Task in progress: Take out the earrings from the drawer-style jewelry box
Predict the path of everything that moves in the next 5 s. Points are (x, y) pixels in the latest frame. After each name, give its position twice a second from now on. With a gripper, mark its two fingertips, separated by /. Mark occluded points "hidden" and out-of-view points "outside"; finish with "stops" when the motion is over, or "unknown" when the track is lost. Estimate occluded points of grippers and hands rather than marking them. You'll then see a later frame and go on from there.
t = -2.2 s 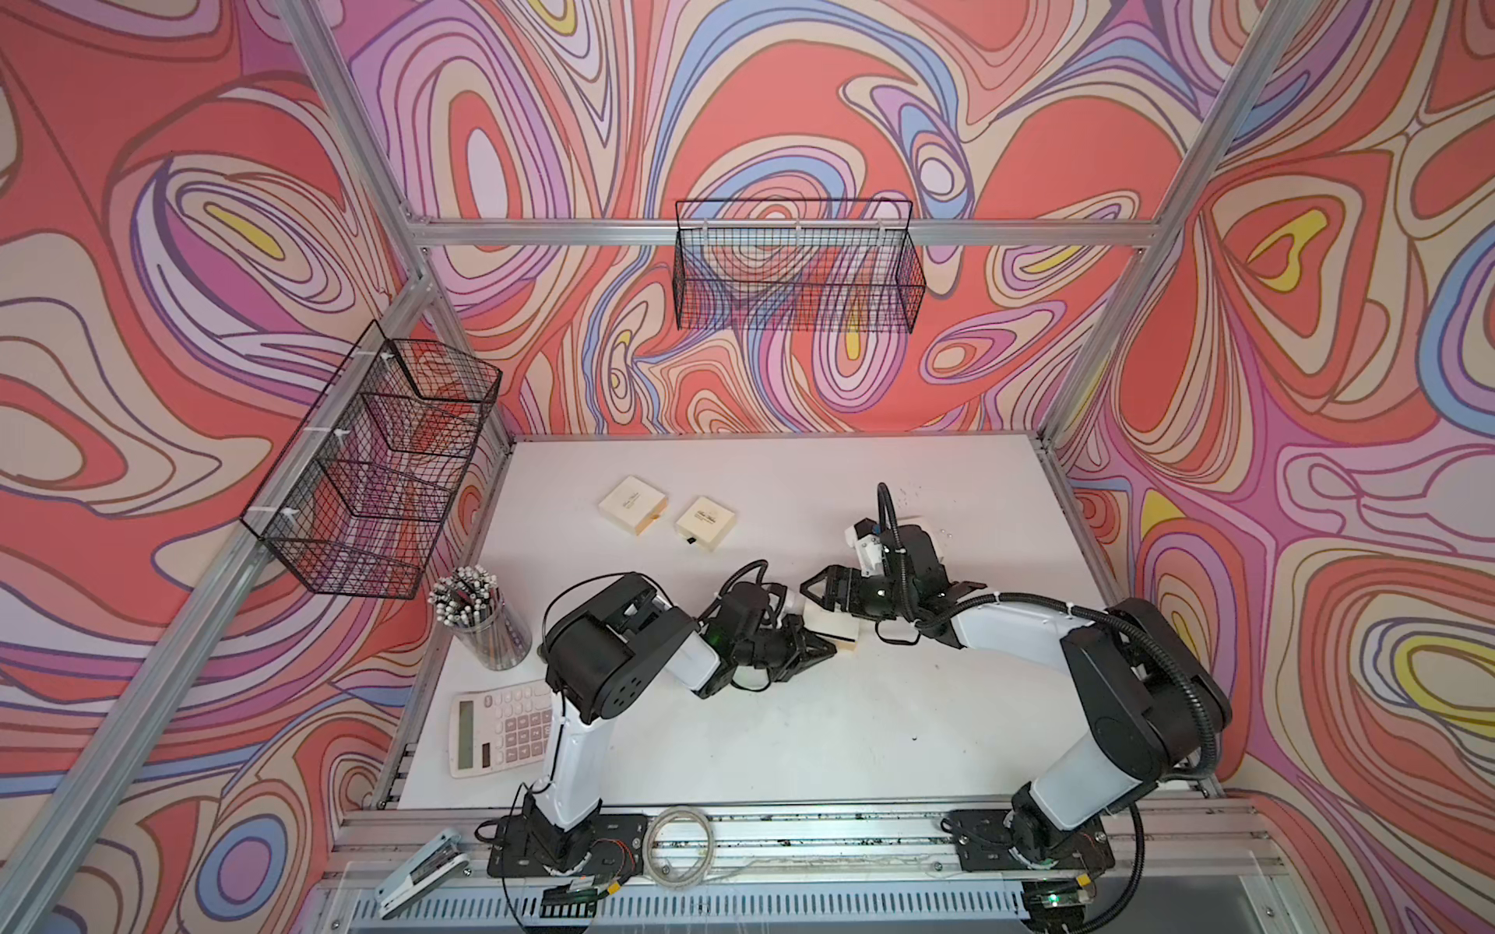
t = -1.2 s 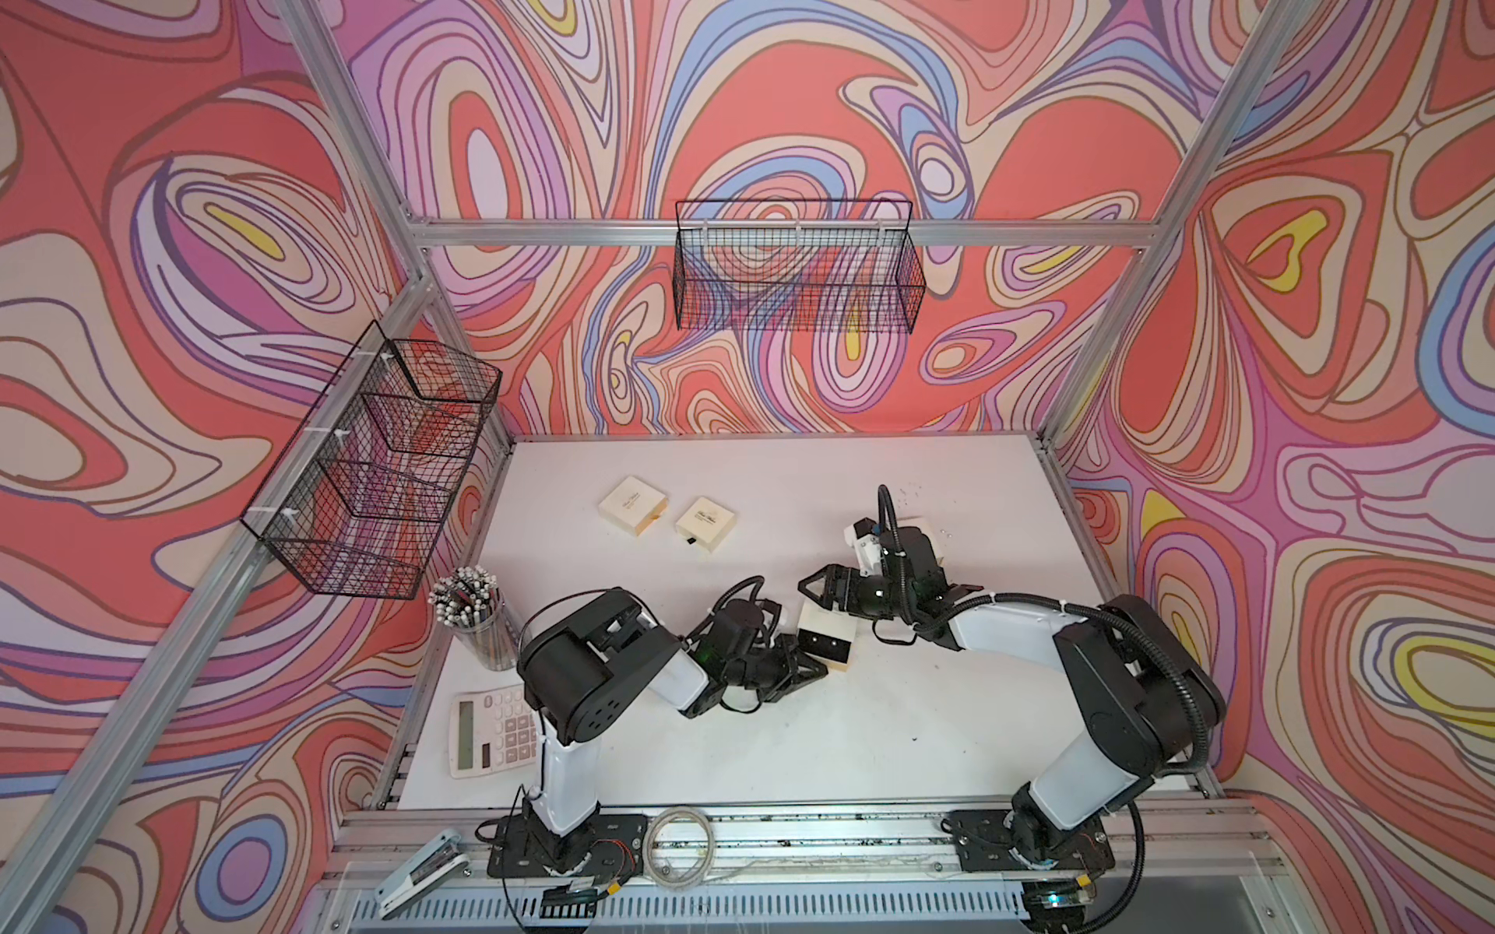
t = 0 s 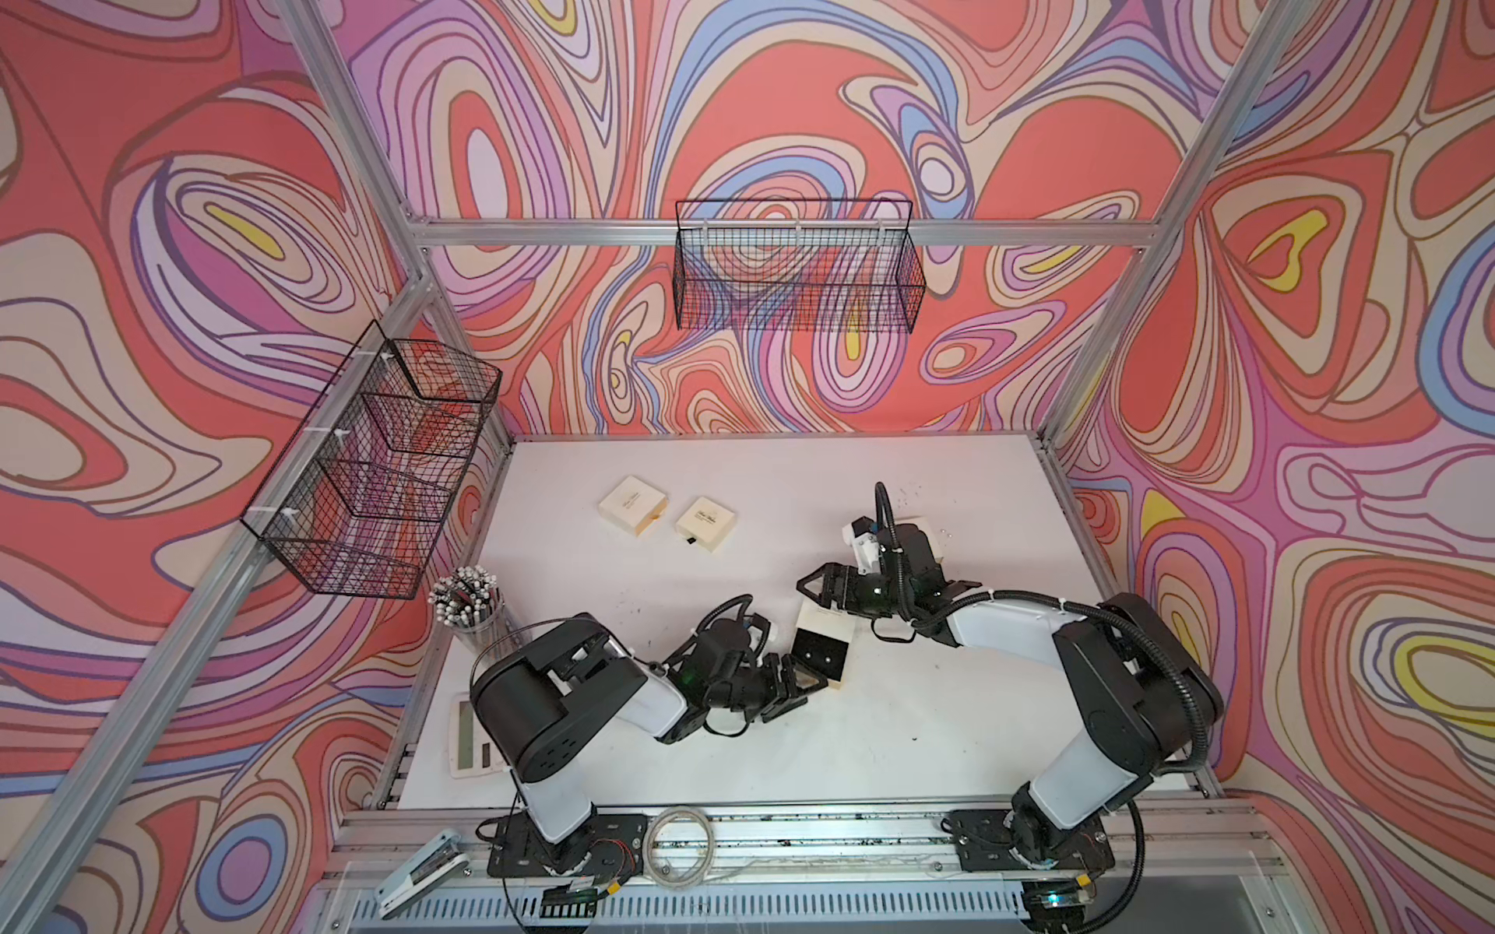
left gripper: (808, 700)/(827, 682) (820, 696)/(811, 682) (811, 654)/(813, 644) (790, 662)/(792, 651) (785, 672)/(787, 664) stops
right gripper: (797, 586)/(820, 607) (797, 574)/(818, 593) (829, 553)/(853, 584) (840, 613)/(856, 639) (829, 646)/(834, 664) (819, 652)/(824, 665) (815, 654)/(822, 665) (813, 656)/(820, 665) (813, 656)/(820, 663) (814, 652)/(818, 660) (813, 641)/(818, 650)

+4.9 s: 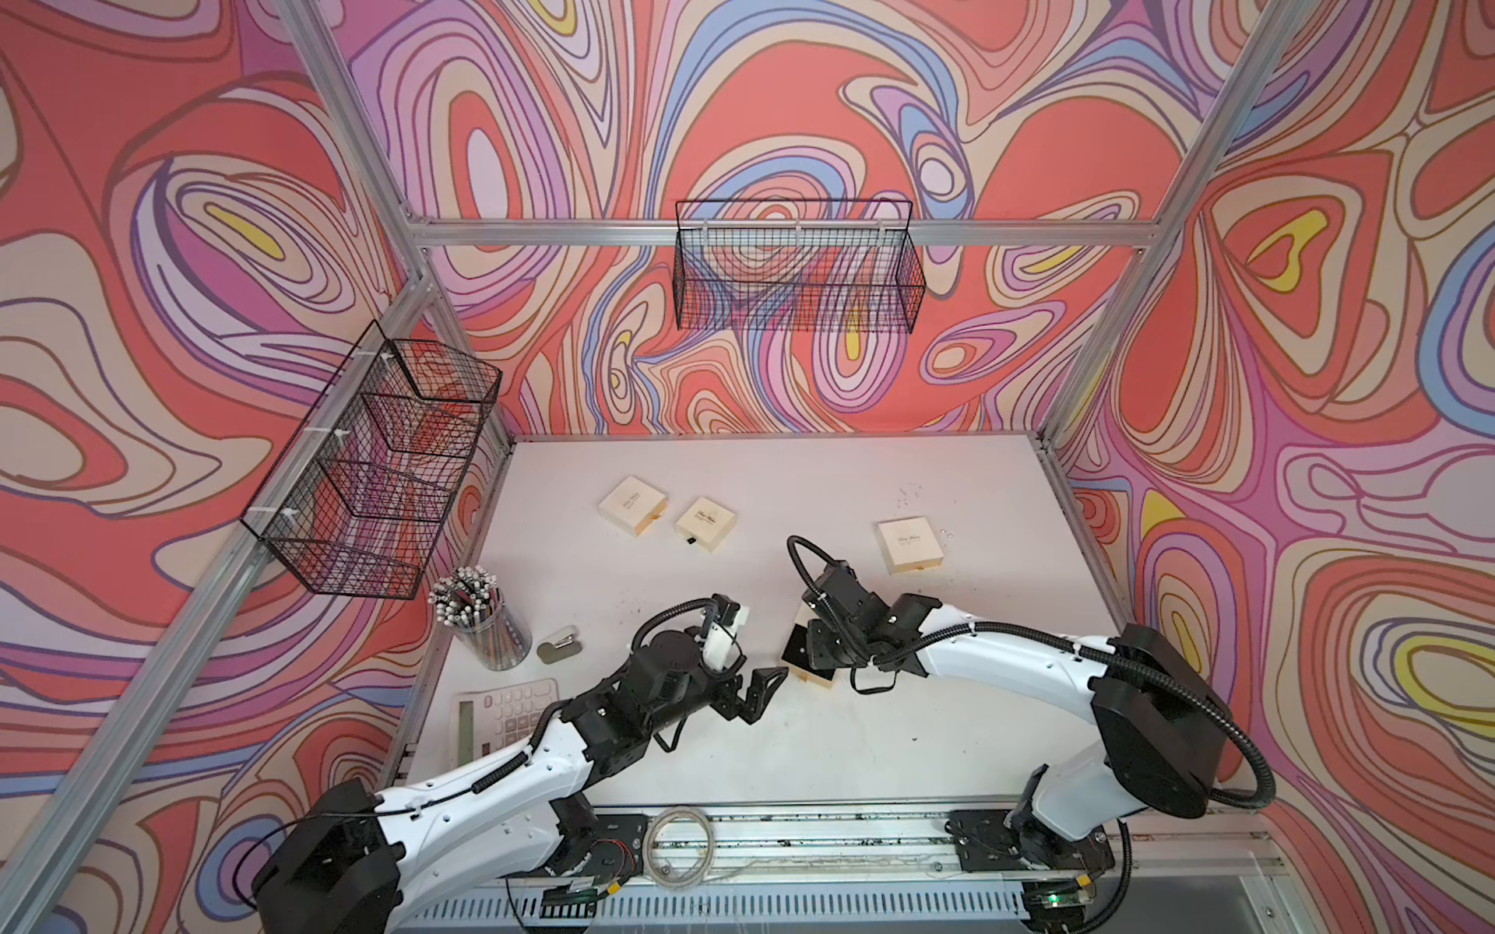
right gripper: (808, 647)/(813, 656) (834, 616)/(839, 626) (922, 578)/(927, 585) (948, 581)/(953, 588) (947, 577)/(952, 584) (946, 574)/(951, 581) (947, 568)/(954, 578) (949, 561)/(956, 571) (951, 553)/(958, 565) (890, 589)/(898, 602) (830, 625)/(839, 639)

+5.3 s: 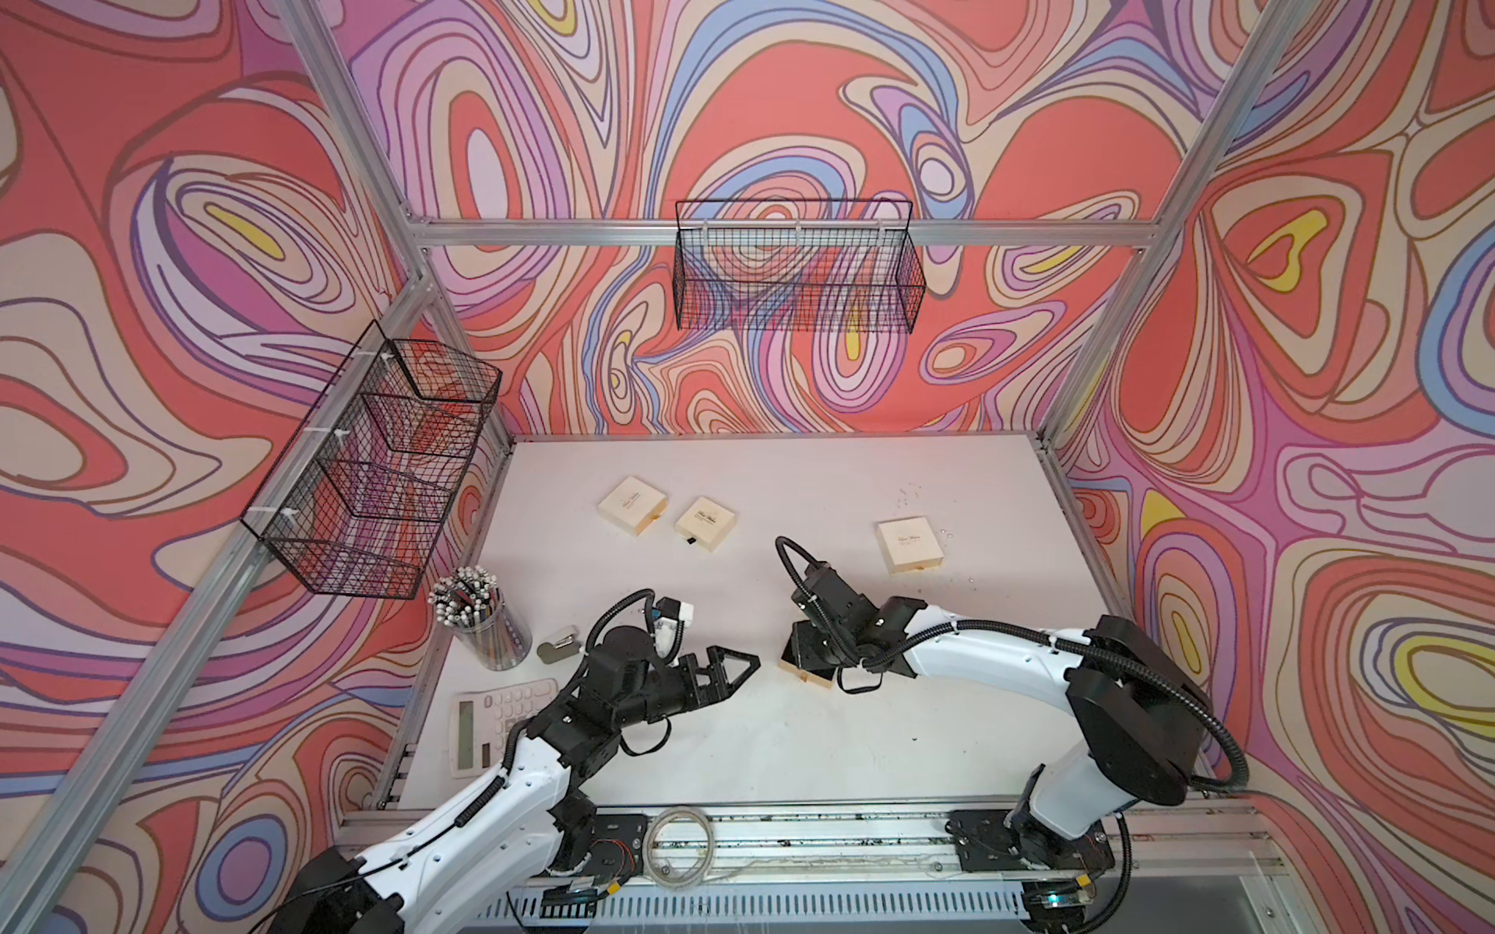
left gripper: (759, 665)/(755, 656) (761, 665)/(756, 656) (762, 664)/(757, 654) (763, 661)/(759, 654) (764, 661)/(759, 654) (764, 661)/(759, 654) (773, 663)/(769, 654) (790, 670)/(784, 660) (804, 675)/(797, 665) stops
right gripper: (794, 647)/(804, 661) (788, 651)/(800, 663) (789, 659)/(799, 669) (790, 665)/(797, 672) (790, 663)/(797, 670) (792, 658)/(799, 665) (818, 619)/(822, 626) (889, 598)/(894, 605) (950, 583)/(954, 590) (960, 588)/(965, 595) (959, 590)/(964, 597)

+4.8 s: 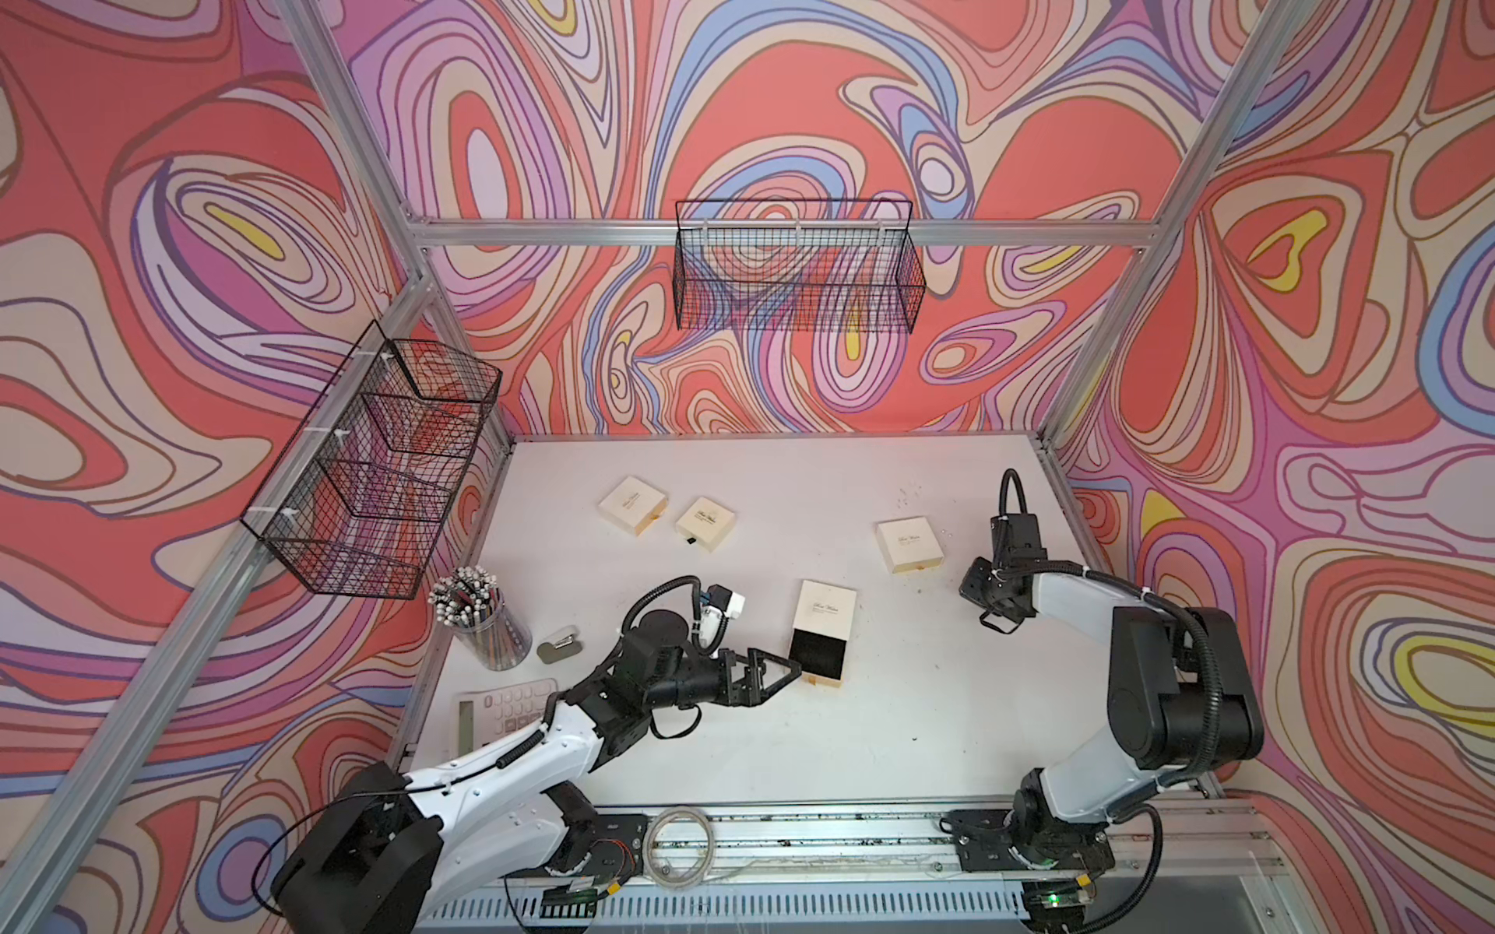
left gripper: (801, 675)/(797, 665) (801, 675)/(797, 665) (801, 673)/(797, 664) (796, 684)/(791, 674) (794, 692)/(790, 682) (799, 693)/(794, 684) (807, 686)/(802, 677) (820, 669)/(819, 659) (829, 653)/(840, 642) (827, 652)/(824, 641) (813, 648)/(818, 635)
right gripper: (960, 591)/(965, 598) (958, 588)/(962, 595) (958, 587)/(964, 597) (949, 571)/(956, 584) (907, 563)/(915, 577) (845, 567)/(856, 581) (807, 570)/(819, 585) (804, 571)/(818, 587) (804, 575)/(820, 591) (805, 573)/(820, 590) (818, 560)/(829, 580)

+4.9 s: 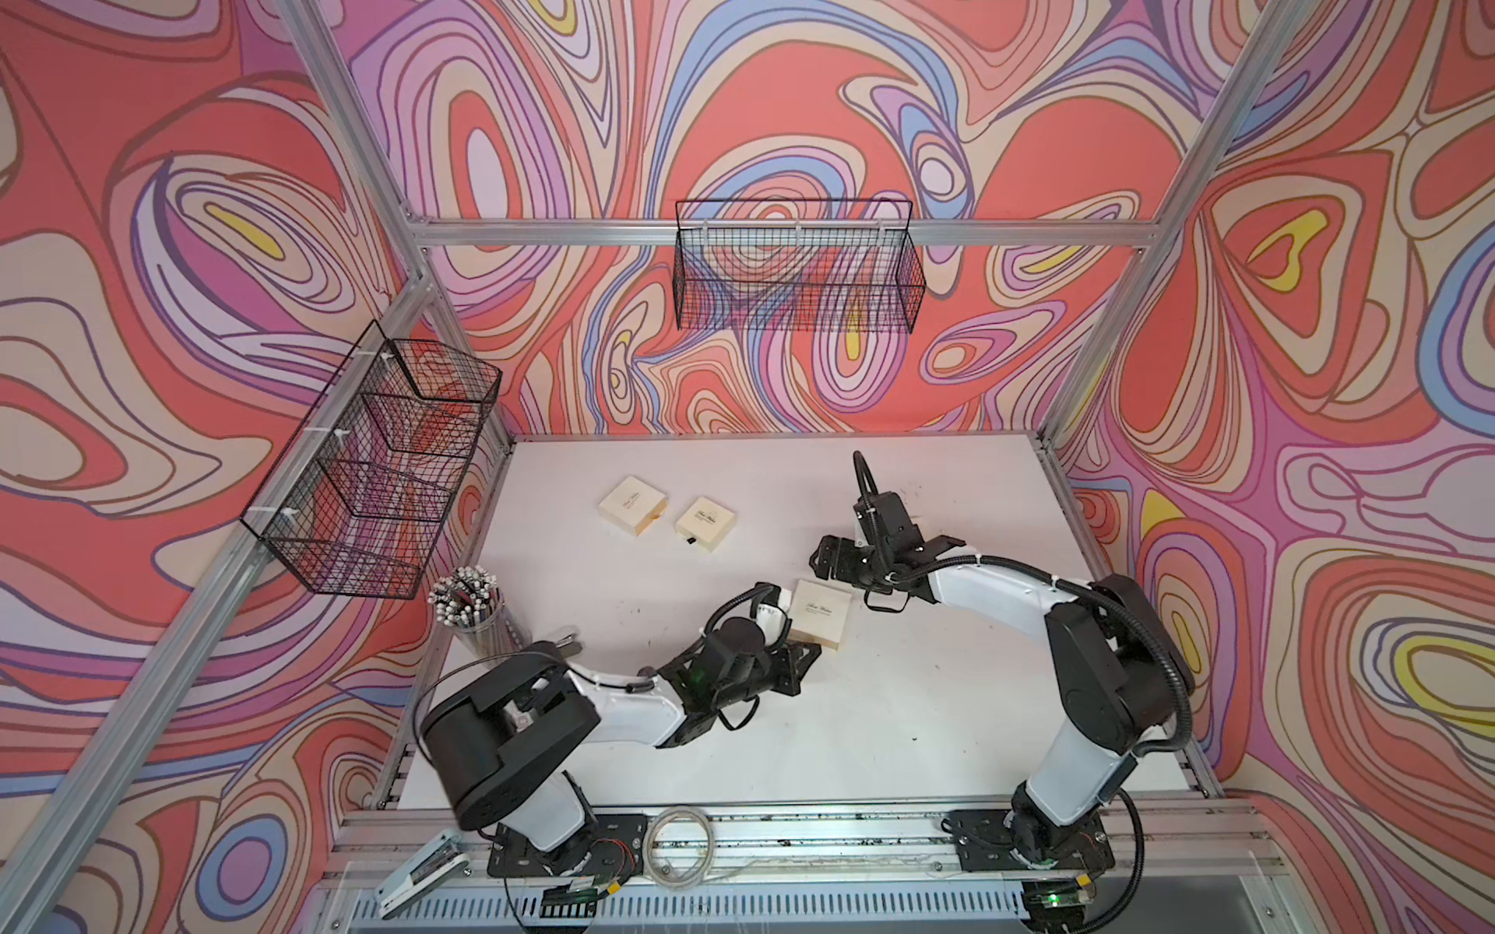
cream drawer-style jewelry box: (820, 614) (820, 614) (837, 613) (855, 612) (869, 612) (867, 614) (871, 614) (906, 608) (928, 603) stops
left gripper: (818, 656)/(820, 647) (797, 616)/(811, 588) (825, 624)/(828, 596) (853, 631)/(846, 603) (872, 636)/(857, 609) (851, 623)/(839, 602) (860, 621)/(843, 600) (897, 623)/(880, 600) (921, 620)/(904, 596) stops
right gripper: (811, 558)/(822, 577) (846, 567)/(857, 591) (862, 573)/(874, 597) (879, 579)/(891, 602) (889, 585)/(901, 608) (867, 591)/(879, 612) (869, 593)/(883, 616) (908, 595)/(922, 616) (933, 594)/(948, 616) (942, 591)/(959, 615) (945, 577)/(960, 599)

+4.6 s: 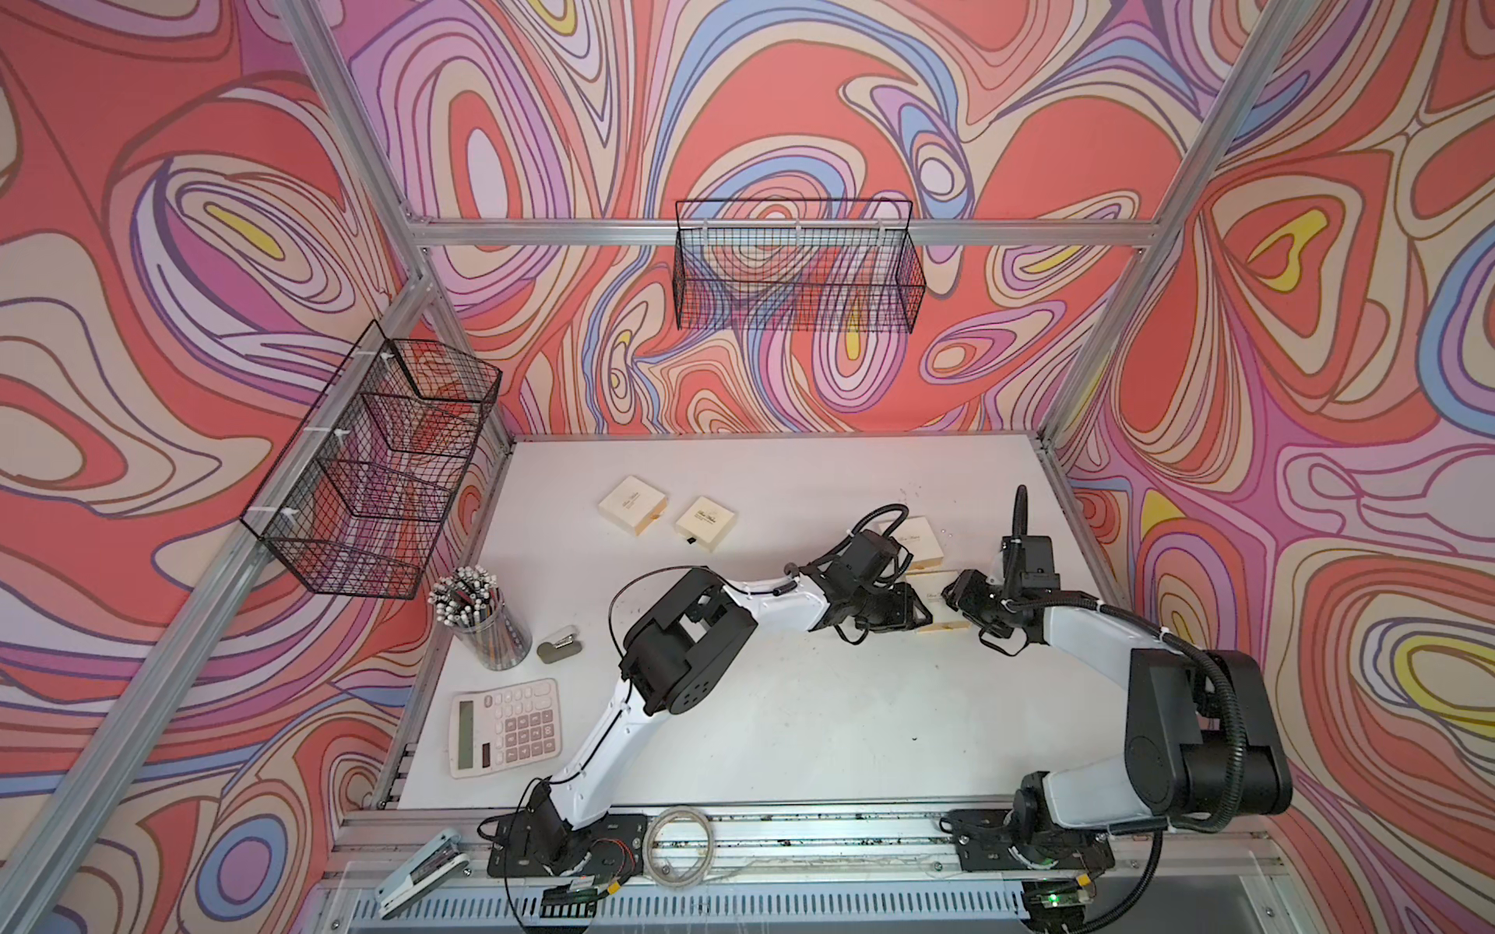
cream box with black pull tab: (705, 521) (705, 521) (705, 521) (705, 521) (705, 521) (705, 521) (705, 523) (705, 533) (727, 568) (787, 628) (812, 642)
left gripper: (932, 621)/(916, 598) (920, 624)/(905, 602) (890, 623)/(881, 607) (824, 582)/(821, 557) (758, 540)/(762, 508) (730, 525)/(742, 492) (727, 529)/(742, 498) (726, 535)/(715, 516) (753, 564)/(701, 566) (815, 619)/(753, 633) (843, 627)/(781, 654)
right gripper: (944, 591)/(960, 614) (945, 574)/(960, 596) (946, 549)/(960, 572) (901, 568)/(917, 593) (856, 588)/(874, 615) (836, 603)/(858, 631) (837, 614)/(861, 642) (840, 615)/(862, 643) (846, 606)/(867, 636) (857, 591)/(880, 628) (870, 609)/(888, 643)

